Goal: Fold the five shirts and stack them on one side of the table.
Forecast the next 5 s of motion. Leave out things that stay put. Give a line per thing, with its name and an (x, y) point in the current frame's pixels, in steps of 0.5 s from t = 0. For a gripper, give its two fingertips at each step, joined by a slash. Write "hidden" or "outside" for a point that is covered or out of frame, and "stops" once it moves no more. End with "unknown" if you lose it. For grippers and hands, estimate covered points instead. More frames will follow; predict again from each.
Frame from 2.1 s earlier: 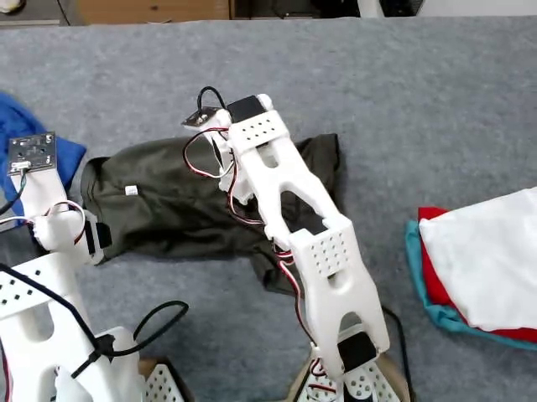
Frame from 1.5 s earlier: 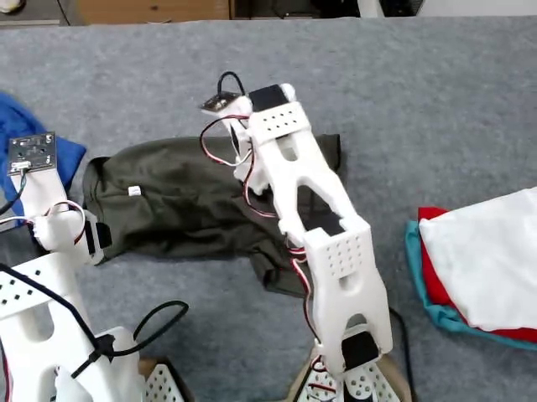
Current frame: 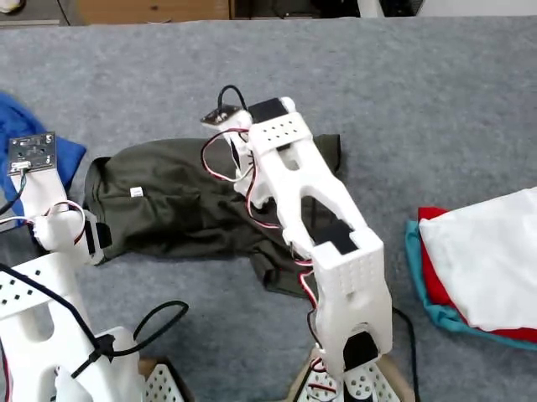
dark olive green shirt: (225, 206) (225, 206) (225, 206) (226, 208) (228, 209) (228, 209) (228, 209) (228, 209) (231, 208) (234, 206) (237, 203)
left gripper: (91, 242)/(107, 236) (91, 242)/(107, 236) (91, 242)/(107, 236) (91, 242)/(106, 236) (89, 241)/(104, 235) (85, 233)/(100, 226) (101, 209)/(121, 201) (117, 186)/(142, 176) (122, 182)/(143, 174) (125, 184)/(140, 177) (128, 186)/(137, 181)
right gripper: (258, 206)/(274, 197) (257, 200)/(270, 193) (258, 200)/(266, 195) (259, 230)/(267, 225) (260, 253)/(270, 247) (267, 244)/(283, 232) (286, 205)/(305, 197) (304, 167)/(326, 161) (314, 156)/(333, 152) (322, 152)/(336, 149) (330, 148)/(339, 147)

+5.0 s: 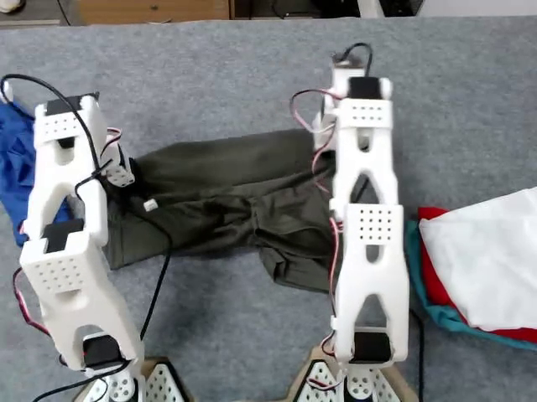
left gripper: (128, 186)/(137, 181) (116, 180)/(133, 175) (95, 182)/(117, 179) (86, 264)/(104, 256) (75, 281)/(90, 273) (63, 287)/(77, 280) (58, 290)/(72, 282) (58, 290)/(72, 282) (58, 289)/(72, 281) (60, 289)/(75, 282) (61, 290)/(76, 283)
right gripper: (330, 148)/(339, 147) (334, 160)/(352, 150) (334, 254)/(346, 235) (328, 253)/(336, 233) (337, 239)/(350, 226) (359, 236)/(366, 229) (371, 249)/(380, 240) (368, 263)/(379, 247) (346, 289)/(350, 269) (326, 293)/(327, 275) (320, 293)/(321, 281)

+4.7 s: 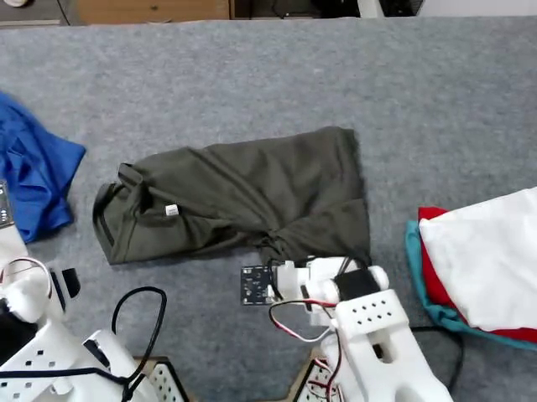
dark olive green shirt: (242, 205) (242, 209) (241, 208) (238, 205) (232, 200) (232, 200) (232, 200) (233, 200) (234, 200) (236, 200) (248, 199)
left gripper: (61, 290)/(76, 283) (61, 290)/(76, 283) (61, 290)/(76, 283) (61, 290)/(76, 283) (61, 287)/(77, 280) (59, 270)/(82, 263) (58, 254)/(86, 247) (68, 244)/(94, 237) (86, 237)/(104, 231) (104, 230)/(114, 225) (151, 215)/(159, 212)
right gripper: (319, 290)/(320, 273) (320, 295)/(321, 286) (326, 275)/(327, 267) (328, 241)/(330, 232) (319, 189)/(322, 180) (331, 192)/(336, 180) (342, 195)/(349, 181) (349, 197)/(358, 182) (353, 200)/(362, 184) (357, 202)/(367, 187) (381, 189)/(402, 165)

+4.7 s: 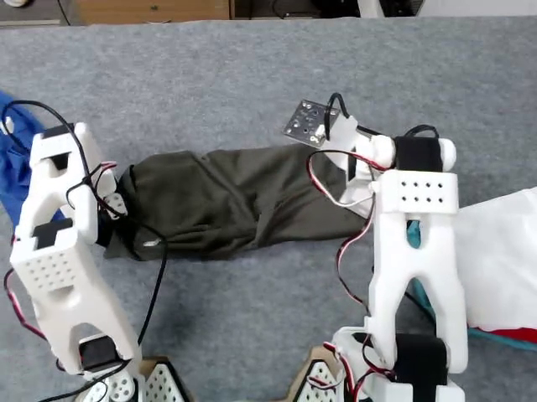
dark olive green shirt: (237, 200) (255, 198) (273, 196) (280, 196) (284, 197) stops
left gripper: (111, 228)/(118, 223) (179, 207)/(187, 205) (247, 186)/(256, 188) (275, 166)/(292, 164) (293, 146)/(319, 140) (191, 152)/(225, 147) (104, 182)/(142, 177) (103, 222)/(139, 216) (107, 236)/(142, 231) (108, 241)/(144, 237) (109, 244)/(145, 241)
right gripper: (359, 203)/(368, 188) (395, 180)/(424, 150) (432, 156)/(480, 111) (449, 151)/(502, 107) (462, 152)/(515, 111) (343, 153)/(389, 120) (248, 156)/(284, 135) (239, 165)/(262, 155) (246, 167)/(257, 163) (279, 152)/(289, 149) (327, 137)/(337, 136)

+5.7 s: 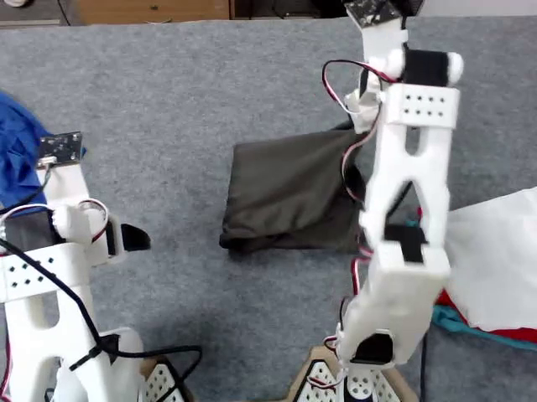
left gripper: (112, 246)/(150, 243) (132, 243)/(169, 241) (174, 206)/(204, 199) (226, 173)/(250, 167) (247, 170)/(266, 167) (268, 167)/(282, 166) (249, 174)/(260, 174) (249, 222)/(259, 222) (263, 245)/(273, 246) (265, 236)/(274, 237) (265, 239)/(275, 240)
right gripper: (360, 131)/(372, 125) (356, 157)/(380, 142) (338, 190)/(362, 174) (332, 216)/(355, 201) (352, 201)/(373, 187) (371, 187)/(391, 172) (356, 175)/(377, 159) (339, 166)/(360, 151) (340, 159)/(357, 147) (344, 152)/(355, 145) (346, 148)/(354, 143)

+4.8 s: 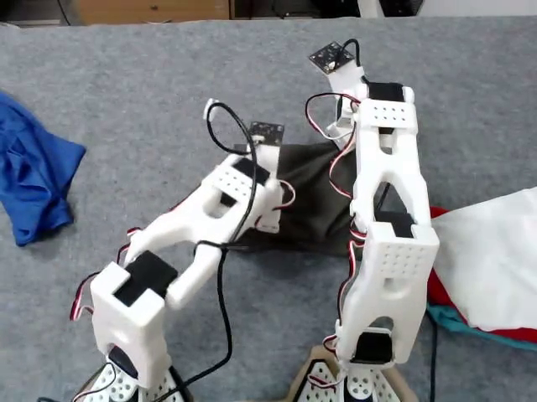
dark olive green shirt: (297, 197) (297, 201) (297, 203) (297, 203) (297, 203) (297, 203) (297, 201) (310, 196) (382, 191) (493, 206) (524, 230)
left gripper: (266, 231)/(275, 232) (264, 250)/(274, 251) (257, 205)/(267, 206) (197, 184)/(208, 185) (169, 235)/(180, 236) (169, 234)/(181, 234) (150, 226)/(161, 225) (146, 225)/(157, 224) stops
right gripper: (346, 148)/(354, 143) (346, 147)/(355, 142) (374, 131)/(392, 121) (365, 208)/(384, 207) (331, 248)/(352, 255) (310, 240)/(333, 251) (303, 226)/(317, 235) (322, 214)/(330, 220) (390, 199)/(397, 206) (474, 219)/(480, 227) (503, 239)/(508, 247)

